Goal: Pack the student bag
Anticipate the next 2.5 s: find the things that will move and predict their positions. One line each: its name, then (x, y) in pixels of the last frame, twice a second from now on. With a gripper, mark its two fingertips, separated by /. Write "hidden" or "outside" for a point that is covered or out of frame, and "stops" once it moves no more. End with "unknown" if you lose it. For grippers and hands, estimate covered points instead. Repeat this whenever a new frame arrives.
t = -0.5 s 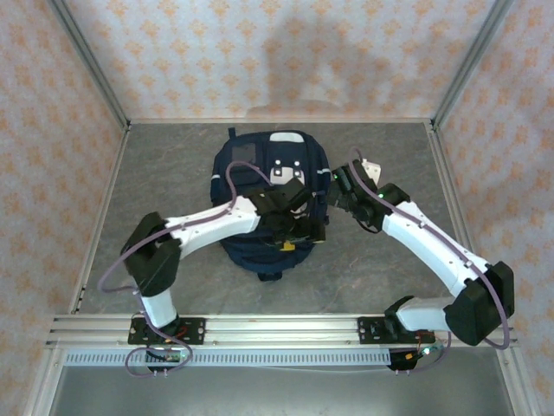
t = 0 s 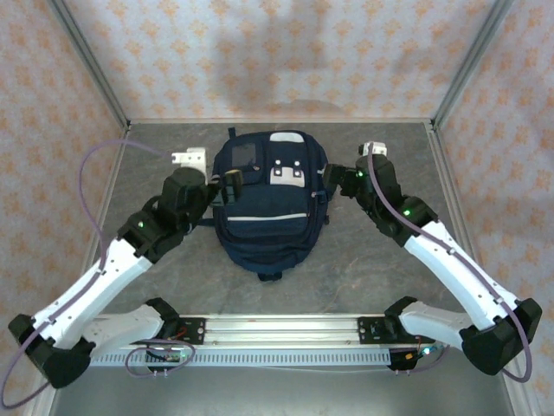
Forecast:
robot's left gripper: (199, 174)/(235, 173) (147, 216)/(179, 212) (155, 200)/(186, 193) (165, 197)/(195, 193) stops
robot's right gripper: (333, 168)/(367, 172) (350, 186)/(383, 186) (375, 196)/(405, 202) (375, 185)/(403, 193) stops

